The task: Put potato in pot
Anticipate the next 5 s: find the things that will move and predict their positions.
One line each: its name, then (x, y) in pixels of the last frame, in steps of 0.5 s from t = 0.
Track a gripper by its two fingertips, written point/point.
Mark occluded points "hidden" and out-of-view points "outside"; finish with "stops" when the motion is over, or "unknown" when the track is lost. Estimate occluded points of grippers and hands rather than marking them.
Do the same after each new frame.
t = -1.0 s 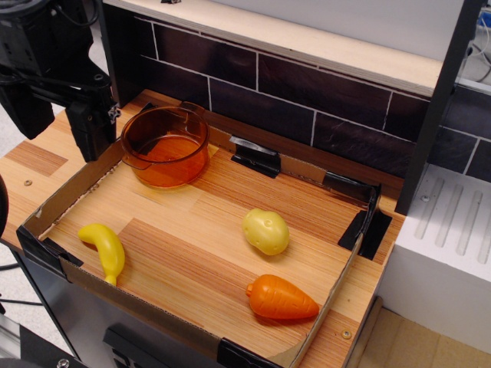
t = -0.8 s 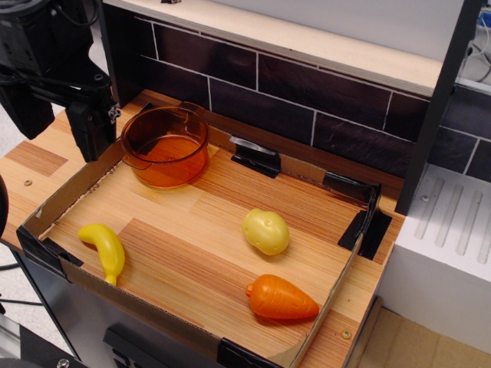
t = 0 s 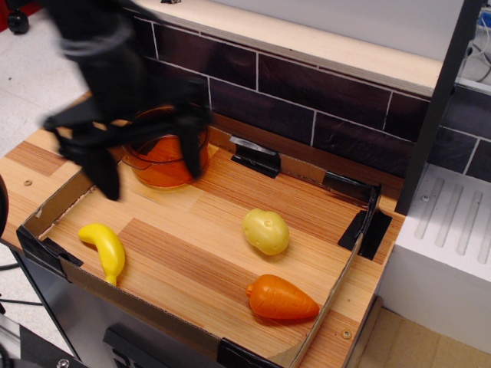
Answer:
yellow toy potato: (266, 232) (266, 232) (266, 232) (266, 232) (266, 232) (266, 221) (249, 159) (177, 106) (154, 98) (149, 119) (147, 148)
black robot gripper: (114, 199)/(196, 177) (180, 208)/(250, 181) (227, 212)/(286, 182) (237, 235)/(294, 208) (235, 258)/(292, 233) (244, 244)/(290, 225) (229, 186)/(274, 170) (160, 133)/(201, 111) (140, 124)/(177, 102) (137, 124)/(179, 98) (140, 119)/(189, 85)

